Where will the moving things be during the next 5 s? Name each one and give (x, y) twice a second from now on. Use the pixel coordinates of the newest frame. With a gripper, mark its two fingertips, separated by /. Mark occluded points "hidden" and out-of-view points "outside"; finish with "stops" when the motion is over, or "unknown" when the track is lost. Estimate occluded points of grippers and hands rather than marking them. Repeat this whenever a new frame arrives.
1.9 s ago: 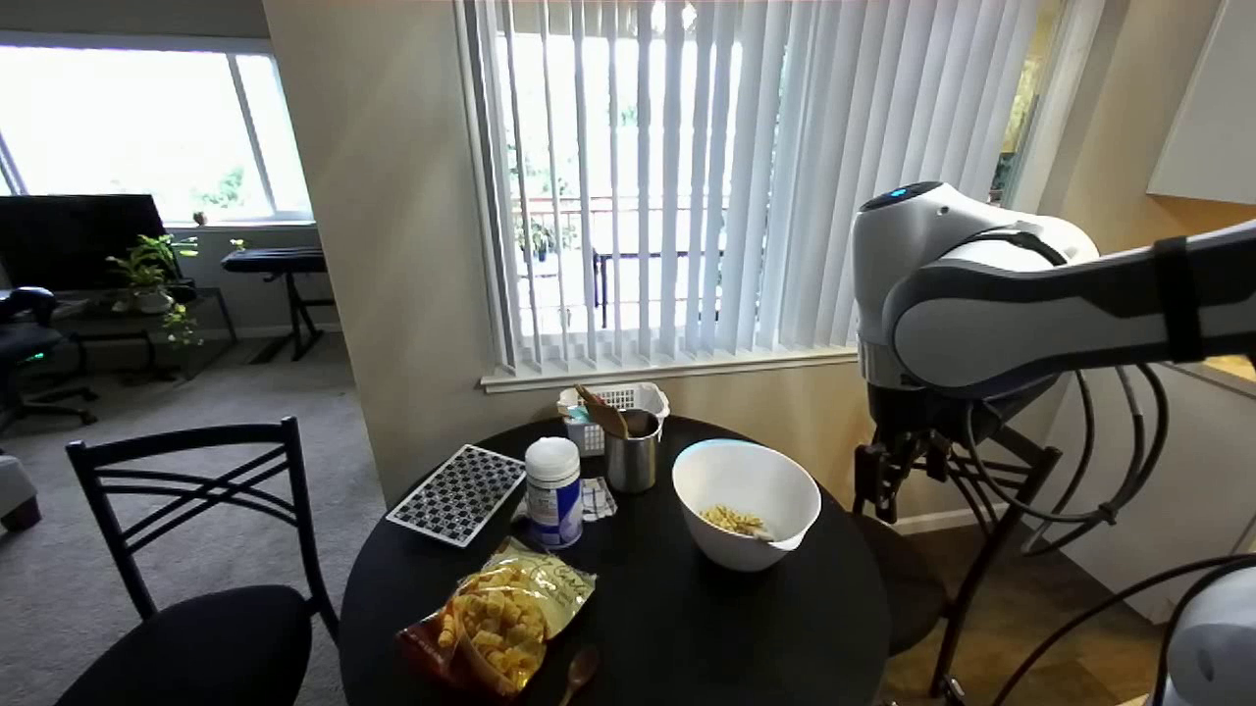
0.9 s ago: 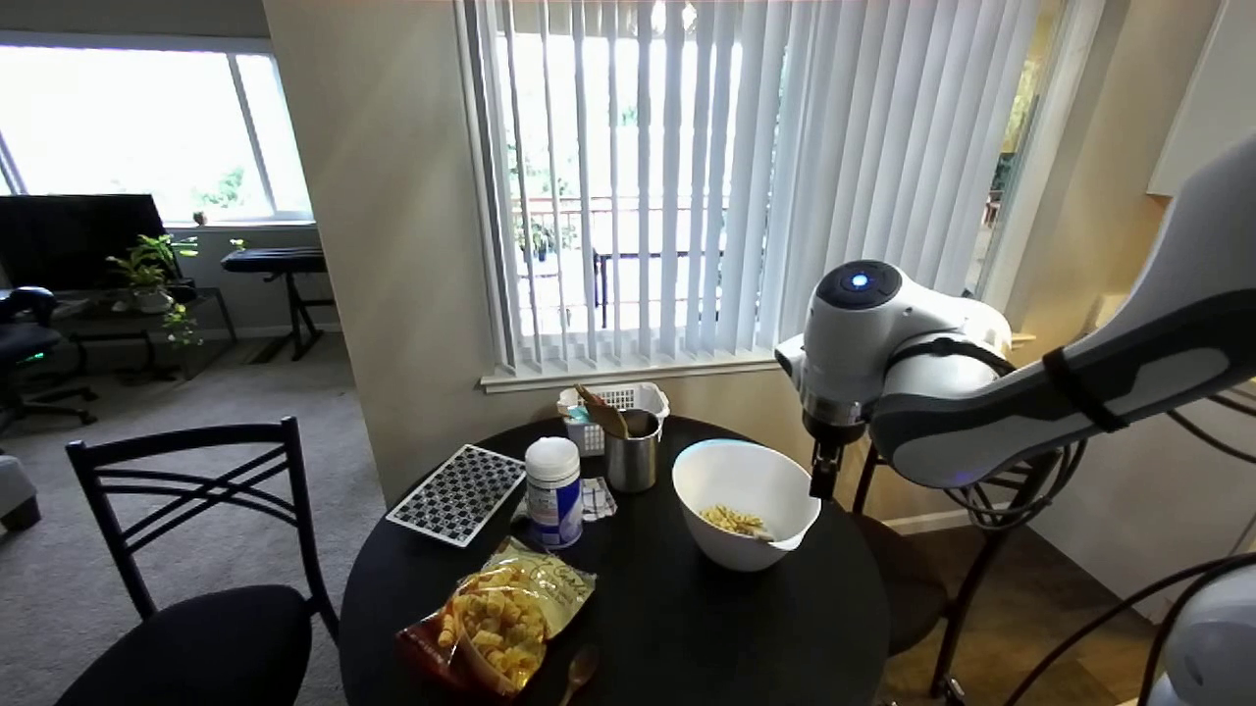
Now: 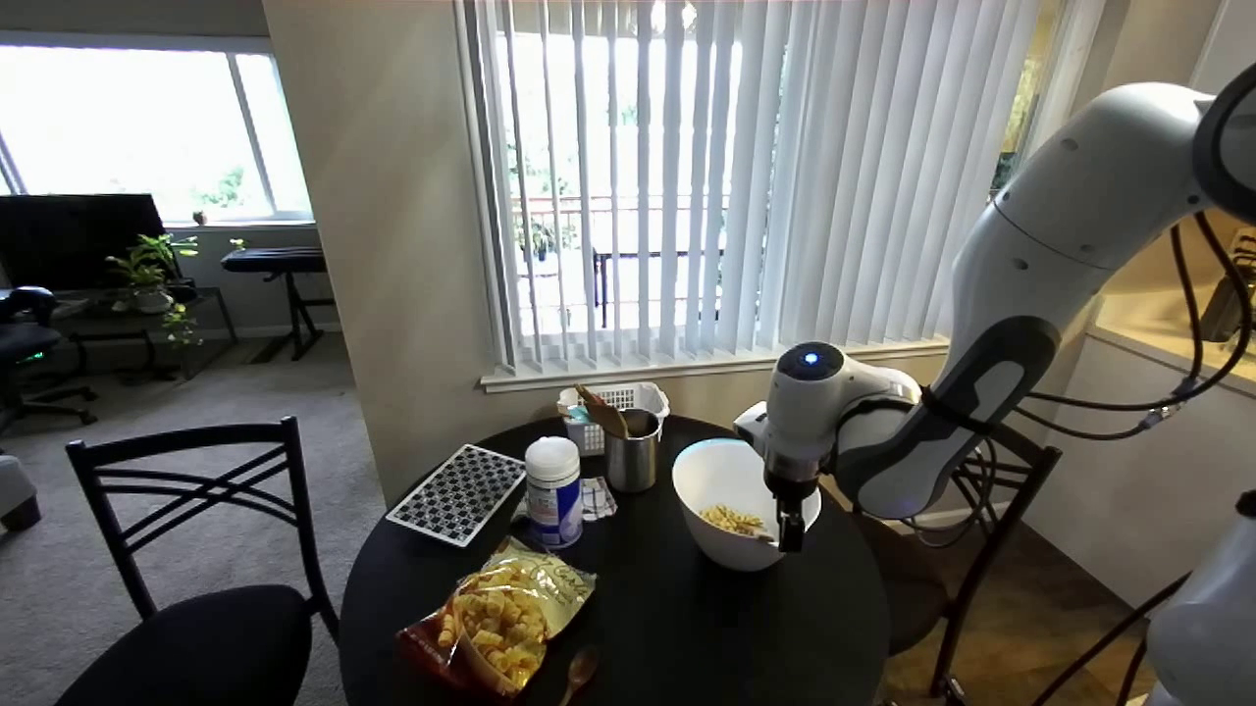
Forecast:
gripper: (780, 499)/(785, 548) (776, 501)/(782, 550) (774, 501)/(778, 550) (768, 508)/(766, 557) (761, 501)/(755, 550) (759, 522)/(752, 570) (758, 517)/(752, 565) (768, 510)/(762, 559) (771, 503)/(766, 549) (767, 514)/(765, 537) (763, 520)/(762, 530)

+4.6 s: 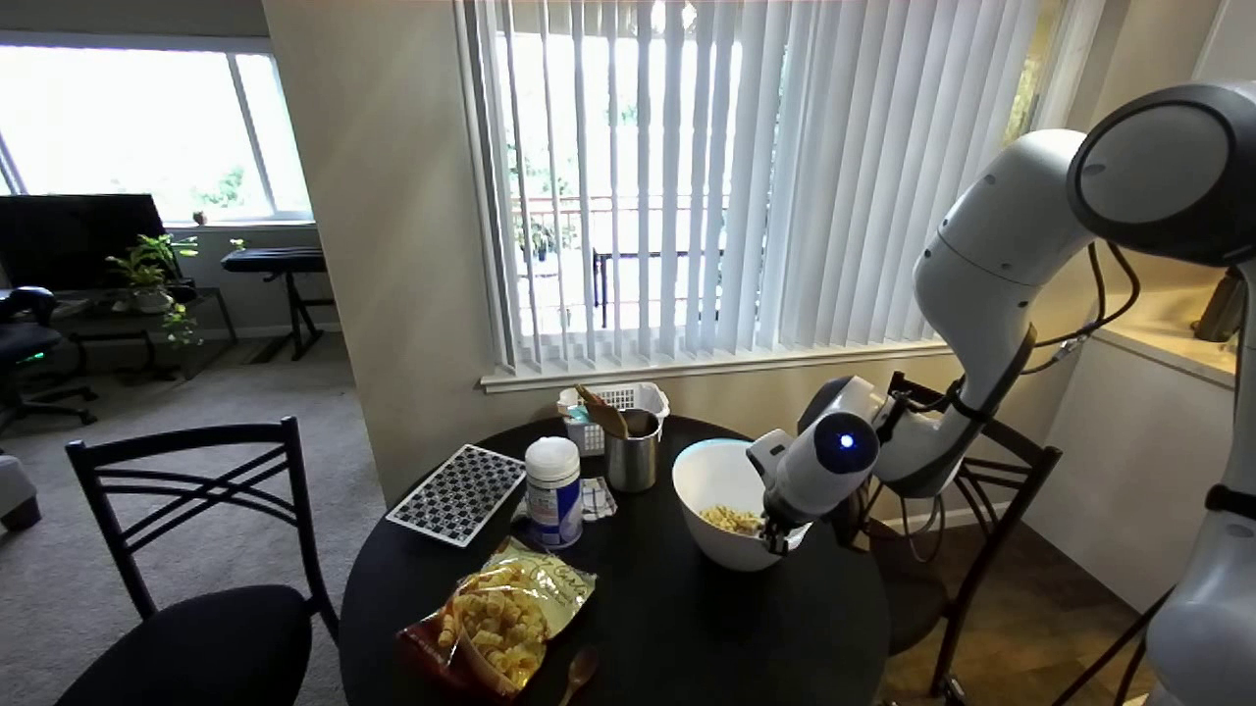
wooden slotted spoon: (760, 535) (760, 534) (756, 523) (759, 507) (758, 502) (757, 500) (757, 496) (764, 483) (771, 469) (767, 484) (763, 500)
gripper: (766, 517)/(764, 535) (763, 520)/(762, 529) (763, 511)/(762, 520) (770, 483)/(770, 491) (776, 476)/(776, 484) (772, 466)/(771, 478) (767, 469)/(767, 474) (765, 464)/(765, 469) (779, 431)/(779, 436) (790, 439)/(790, 444) (765, 472)/(767, 477)

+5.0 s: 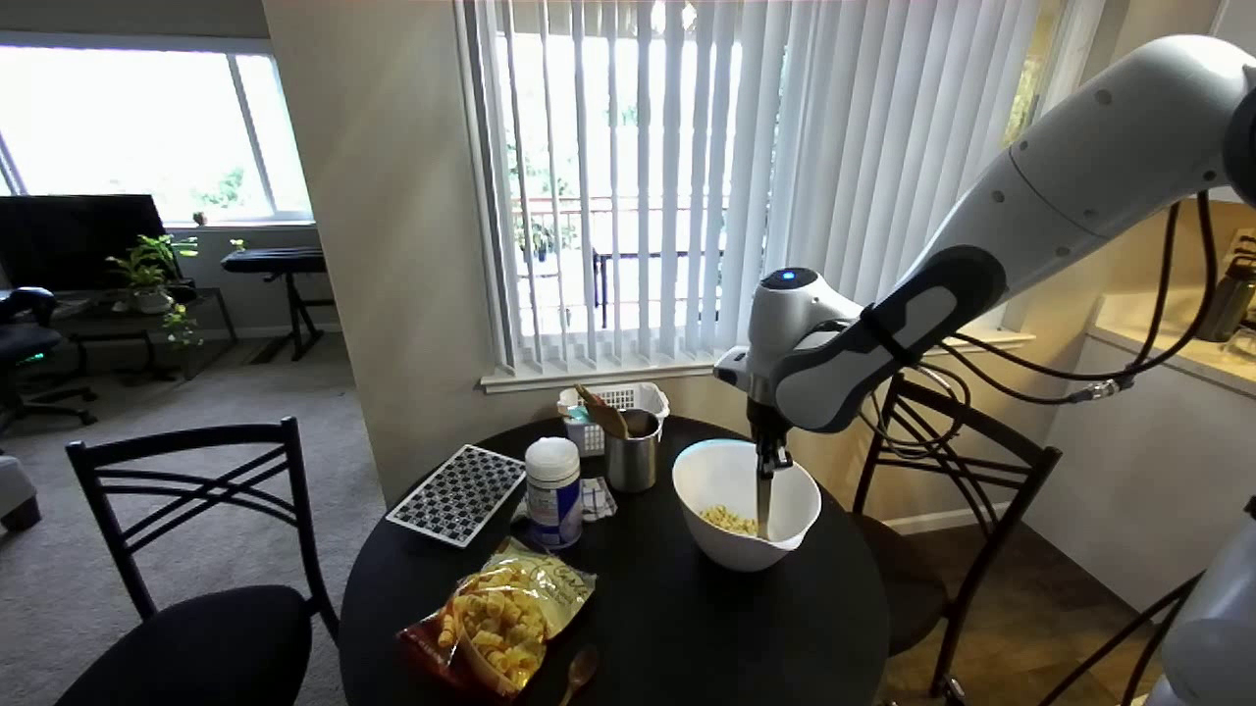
wooden slotted spoon: (763, 500) (745, 498) (727, 496) (718, 494) (743, 495) (748, 500) (761, 500) (771, 504) (776, 507) stops
gripper: (765, 472)/(767, 477) (739, 482)/(742, 487) (718, 480)/(721, 485) (716, 470)/(717, 474) (742, 460)/(743, 465) (746, 469)/(748, 474) (767, 466)/(768, 471) (785, 467)/(787, 472) (796, 468)/(797, 473) stops

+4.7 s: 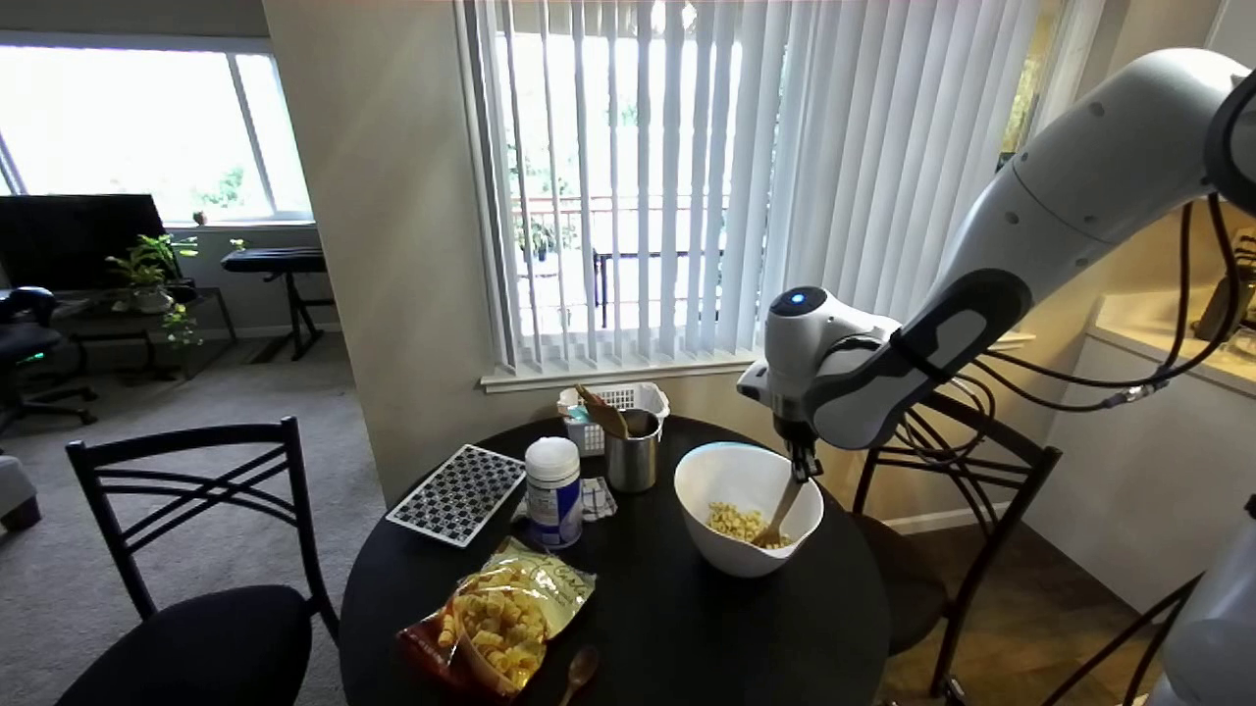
wooden slotted spoon: (781, 512) (773, 516) (765, 520) (748, 524) (734, 526) (725, 522) (729, 513) (721, 505) (710, 496) (730, 487) (744, 485)
gripper: (800, 475)/(801, 480) (794, 480)/(797, 484) (767, 489)/(770, 494) (737, 503)/(740, 508) (717, 509)/(720, 513) (701, 501)/(703, 506) (705, 474)/(704, 479) (700, 462)/(697, 466) (695, 449)/(692, 452) (723, 423)/(719, 425) (727, 427)/(723, 430)

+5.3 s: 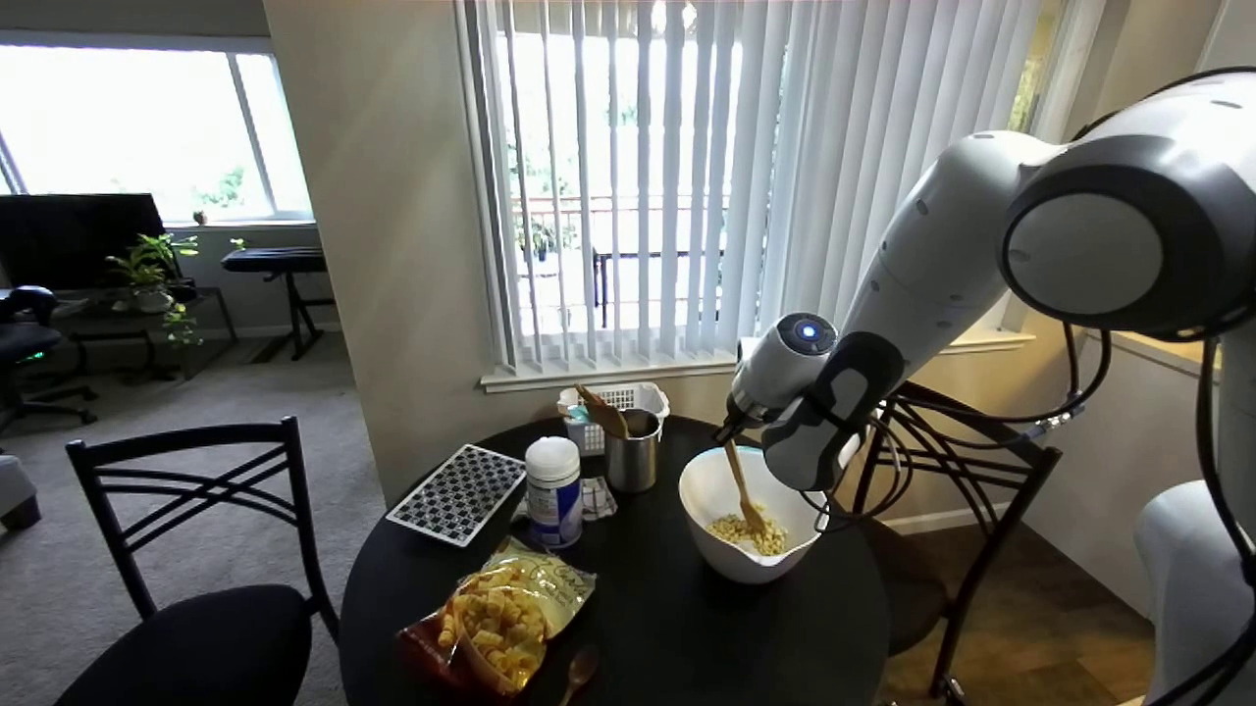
wooden slotted spoon: (744, 490) (751, 493) (769, 500) (779, 504) (772, 459) (741, 459) (789, 409) (794, 409) (755, 424) (741, 428) (761, 457)
gripper: (728, 436)/(725, 439) (746, 441)/(743, 445) (777, 470)/(775, 474) (799, 470)/(798, 475) (788, 397)/(789, 401) (760, 383)/(762, 386) (813, 336)/(815, 338) (819, 339)/(822, 342) (776, 358)/(778, 361) (764, 368)/(766, 371) (785, 399)/(787, 401)

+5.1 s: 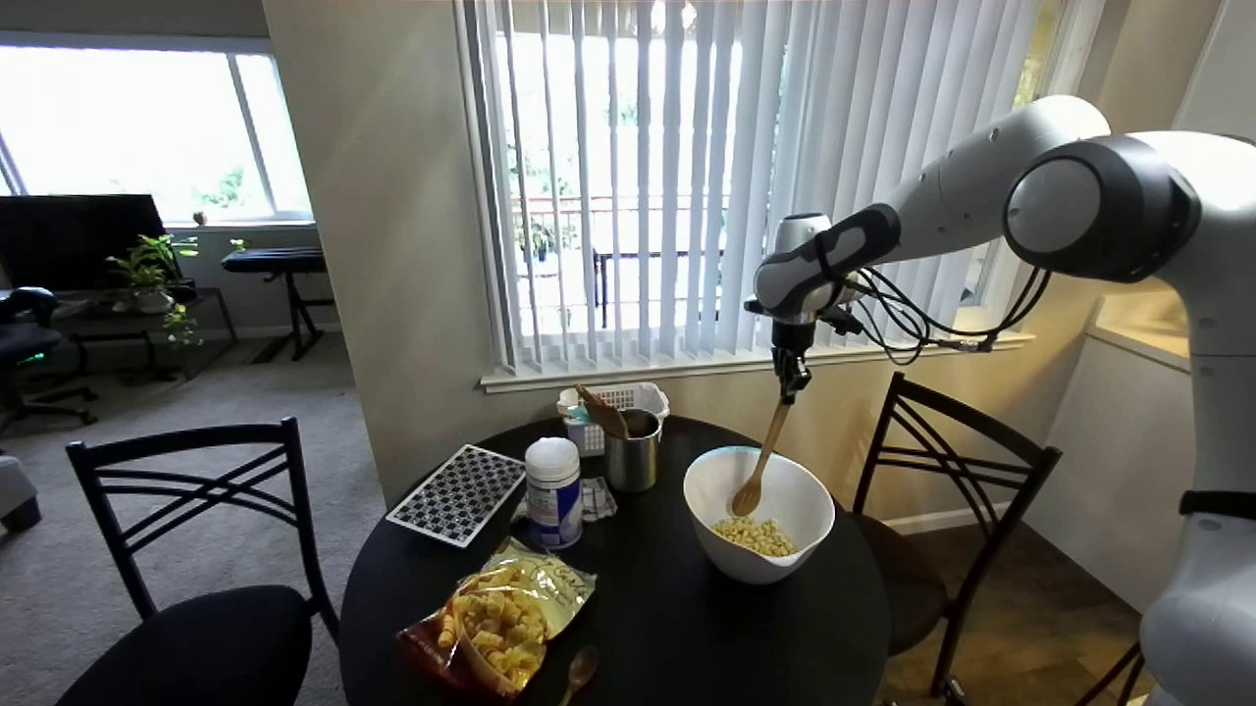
wooden slotted spoon: (763, 461) (781, 462) (795, 465) (785, 474) (802, 472) (794, 480) (786, 489) (772, 492) (745, 484) (732, 478) (735, 471)
gripper: (788, 401)/(789, 403) (811, 399)/(813, 401) (822, 398)/(825, 401) (808, 402)/(812, 404) (823, 394)/(828, 396) (806, 396)/(810, 397) (810, 429)/(815, 430) (776, 436)/(780, 438) (741, 420)/(745, 423) stops

